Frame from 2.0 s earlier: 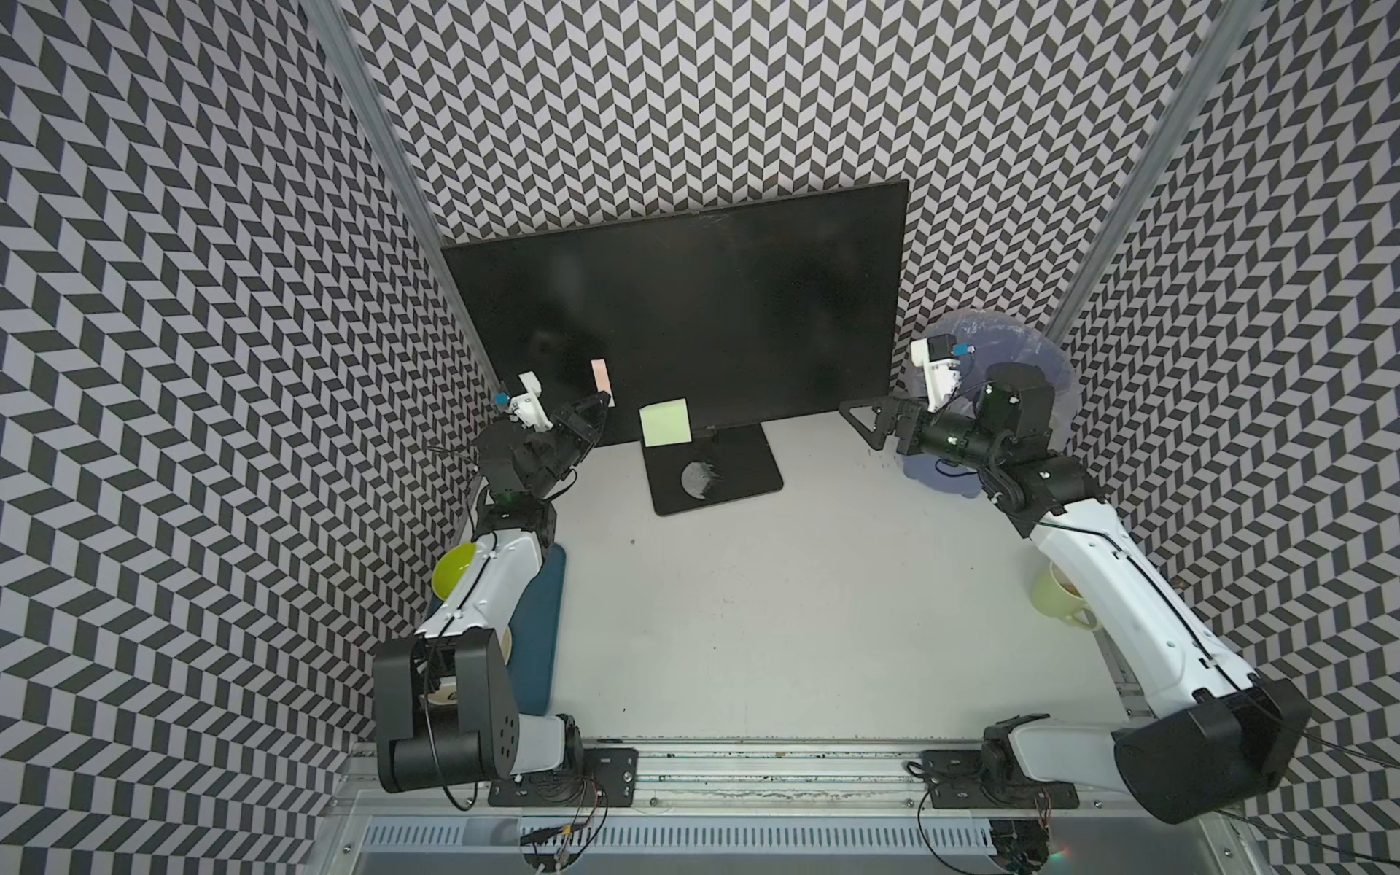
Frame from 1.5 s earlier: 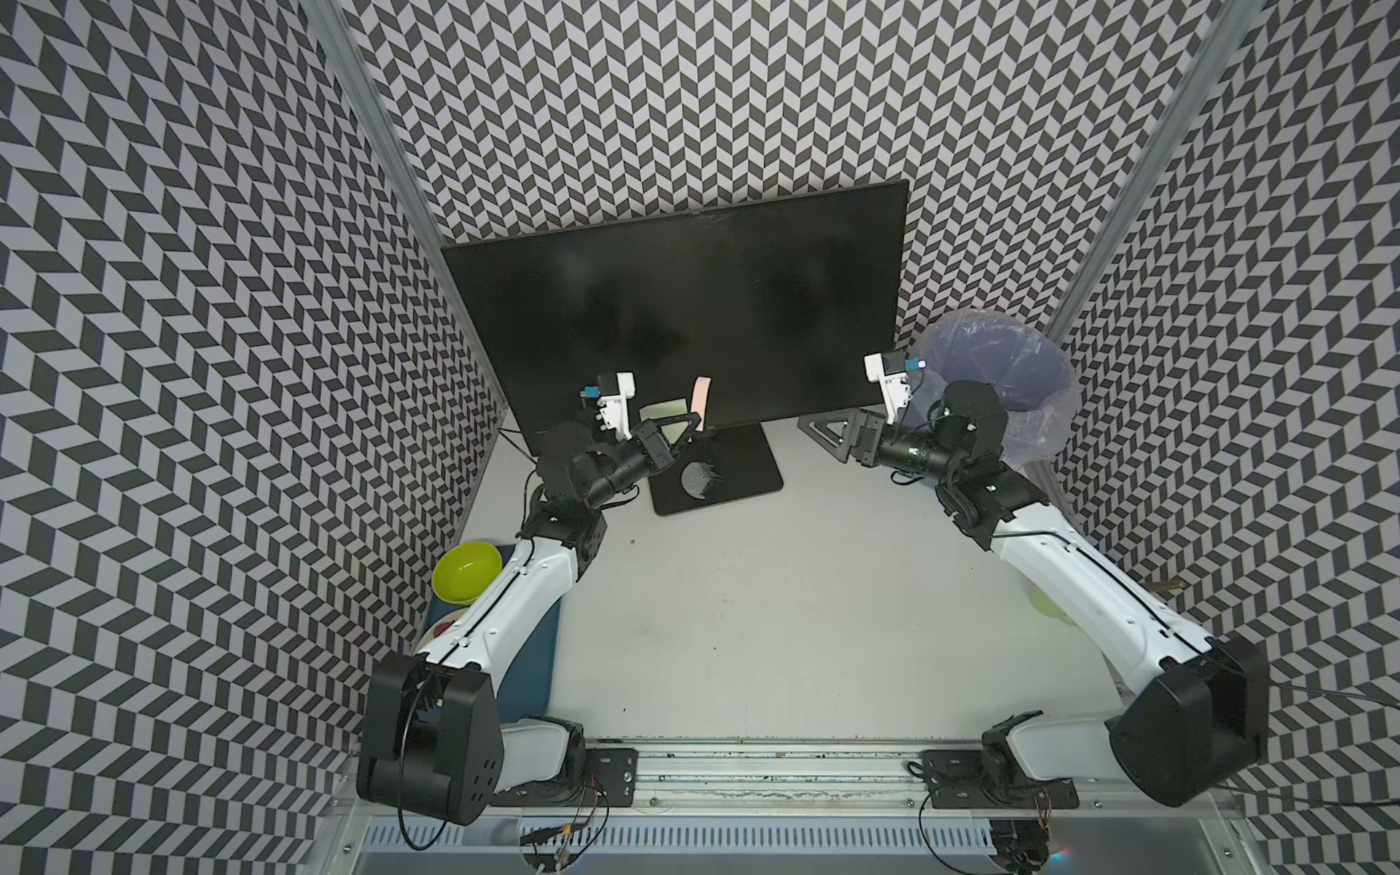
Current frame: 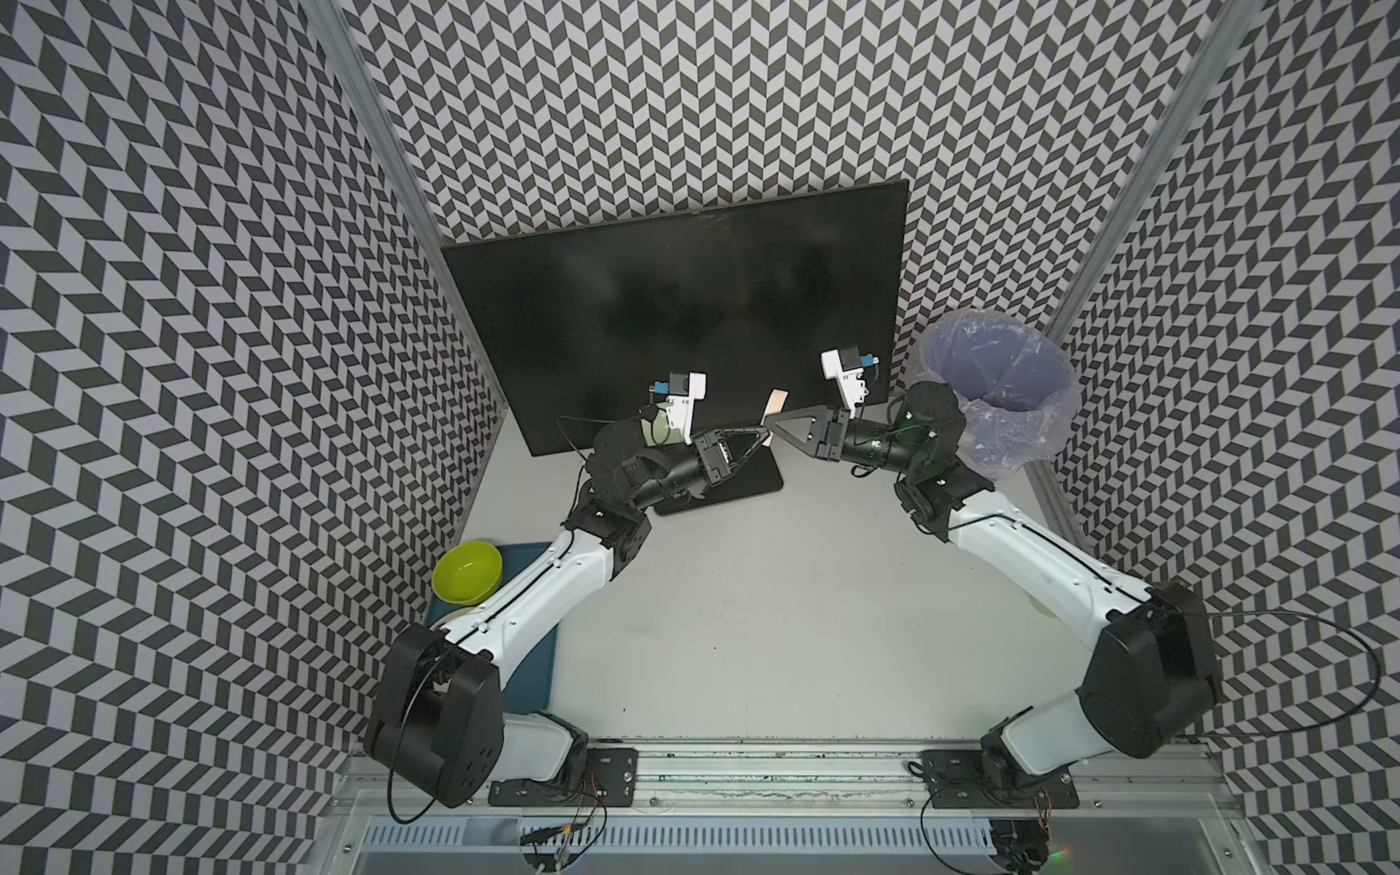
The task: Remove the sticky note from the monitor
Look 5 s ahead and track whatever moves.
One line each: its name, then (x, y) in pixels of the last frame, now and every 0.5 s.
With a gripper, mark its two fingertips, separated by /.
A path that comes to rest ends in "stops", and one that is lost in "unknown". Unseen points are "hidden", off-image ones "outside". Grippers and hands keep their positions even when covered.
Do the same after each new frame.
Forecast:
pink sticky note: (774, 405) (843, 382) (912, 359) (967, 341) hidden hidden hidden hidden hidden hidden hidden
robot's left gripper: (766, 430)/(767, 430) (764, 431)/(767, 431) (705, 421)/(728, 418) (655, 428)/(689, 419) (622, 446)/(656, 433) (622, 452)/(656, 438) (627, 457)/(660, 443) stops
robot's right gripper: (764, 422)/(765, 422) (765, 421)/(765, 421) (838, 397)/(839, 397) (976, 331)/(979, 331) (959, 364)/(982, 364) (949, 390)/(985, 390) (953, 410)/(1000, 410) (950, 380)/(998, 380) (901, 385)/(943, 384) (913, 360)/(961, 358) (959, 391)/(1016, 393)

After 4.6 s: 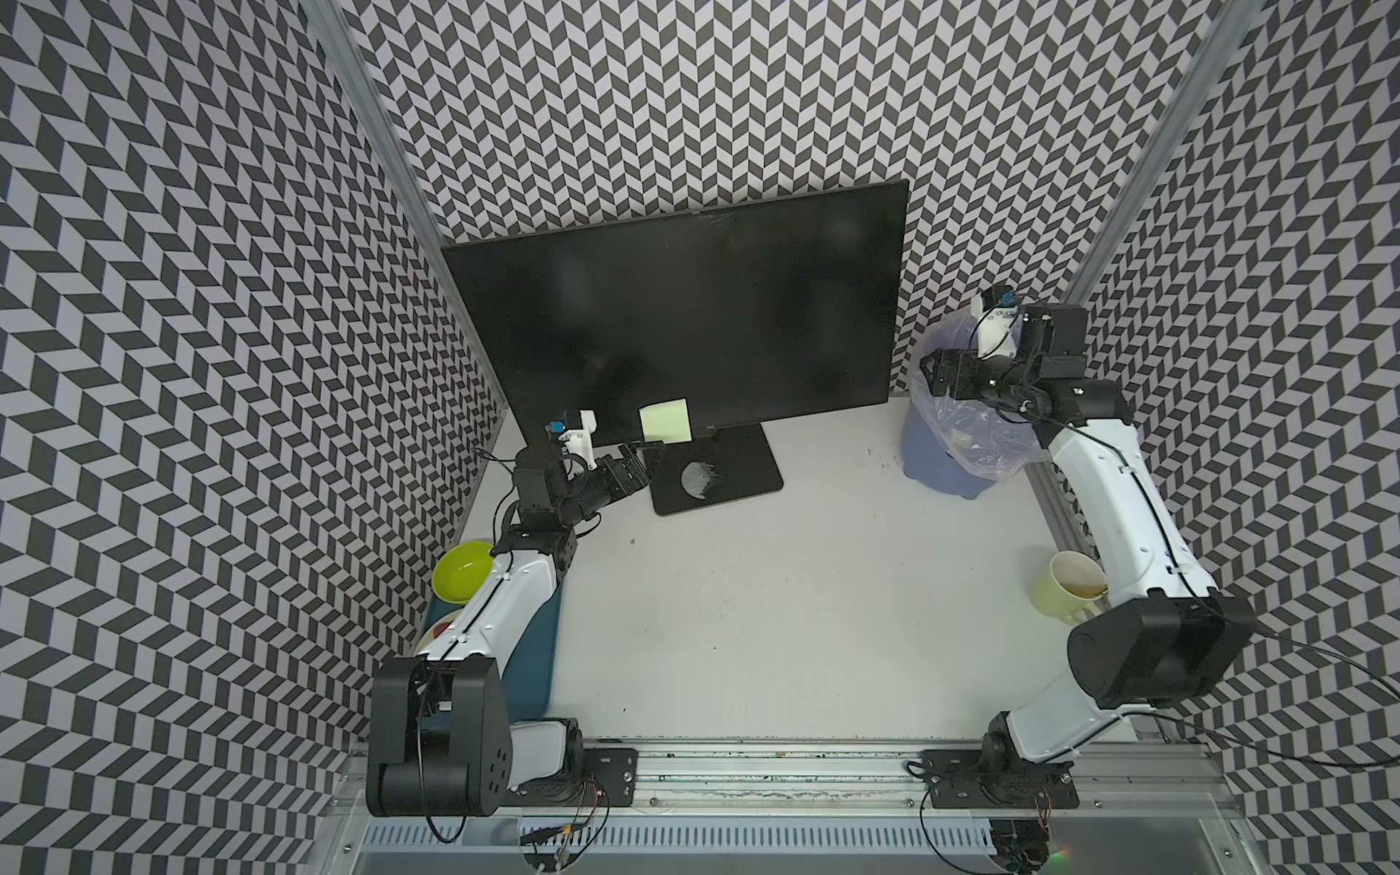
green sticky note: (665, 422) (665, 422) (665, 422) (665, 422) (665, 422) (665, 422) (664, 421) (696, 420) (728, 422) (753, 418) (817, 398)
robot's left gripper: (632, 460)/(662, 445) (636, 458)/(664, 443) (638, 459)/(665, 444) (632, 459)/(657, 442) (643, 448)/(661, 432) (655, 439)/(661, 433) (657, 436)/(658, 436) (683, 433)/(684, 432) (719, 435)/(719, 435) (721, 435)/(723, 433) (701, 439)/(715, 431)
robot's right gripper: (923, 362)/(973, 360) (964, 405)/(1023, 408) (998, 407)/(1063, 416) (967, 387)/(1016, 406) (869, 396)/(903, 410) (864, 395)/(897, 409) (853, 396)/(884, 409) (781, 420)/(800, 432) (745, 434)/(755, 444) (747, 432)/(747, 433) (823, 407)/(823, 407)

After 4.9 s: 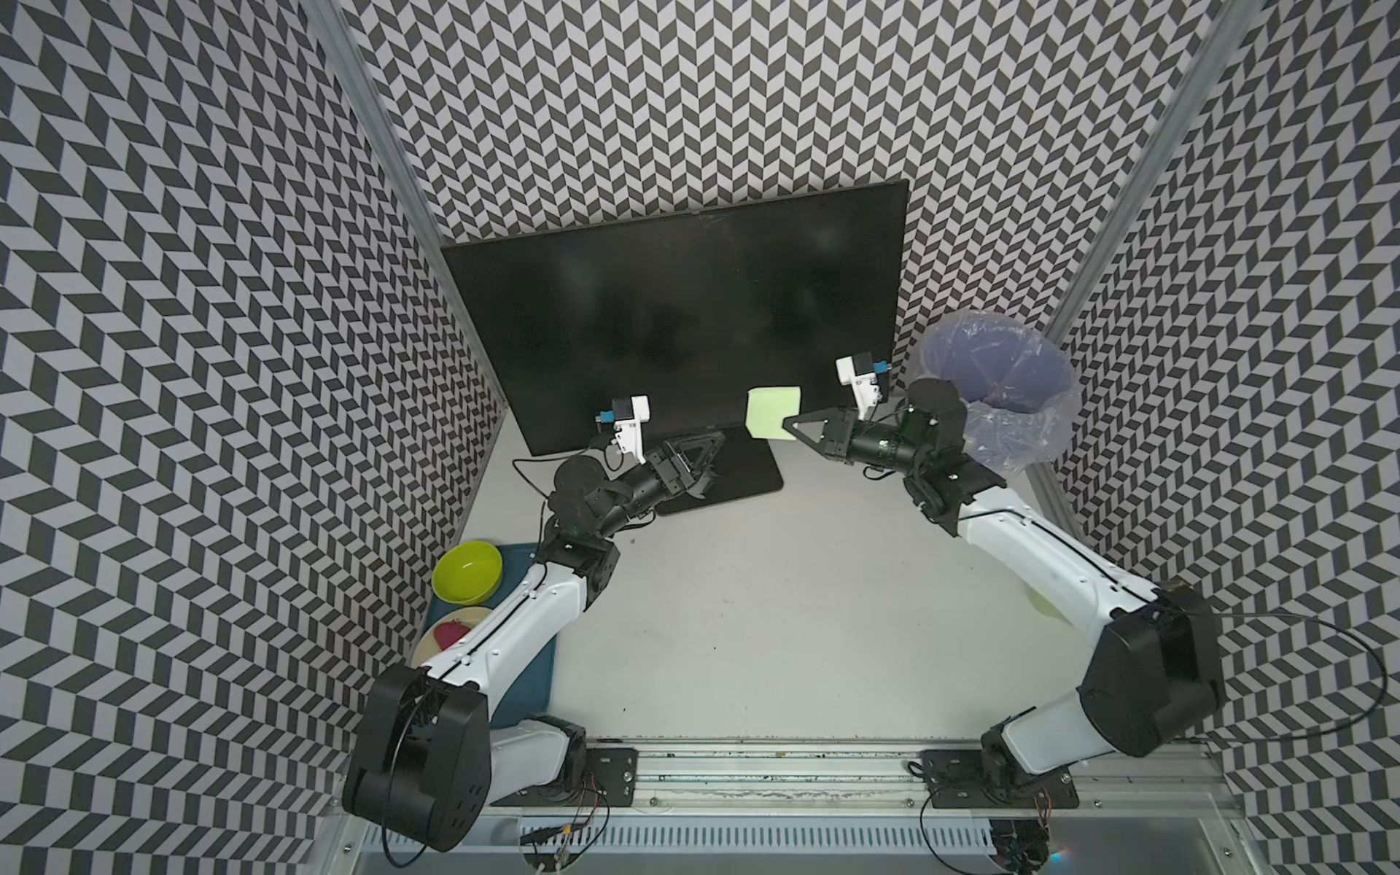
green sticky note: (772, 413) (995, 339) hidden hidden hidden hidden hidden hidden hidden hidden hidden
robot's left gripper: (709, 441)/(720, 434) (678, 437)/(701, 428) (661, 442)/(689, 432) (624, 450)/(667, 440) (580, 540)/(631, 527) (548, 528)/(601, 517) (538, 508)/(592, 498) (542, 510)/(596, 503) (542, 514)/(597, 506) (543, 507)/(598, 498) (551, 505)/(606, 496)
robot's right gripper: (786, 421)/(787, 421) (992, 351)/(994, 352) (992, 350)/(1030, 363) (908, 408)/(955, 411) (910, 512)/(967, 512) (919, 503)/(975, 506) (924, 495)/(980, 499) (924, 495)/(980, 499) (927, 507)/(984, 511) (929, 489)/(986, 493) (927, 492)/(984, 497)

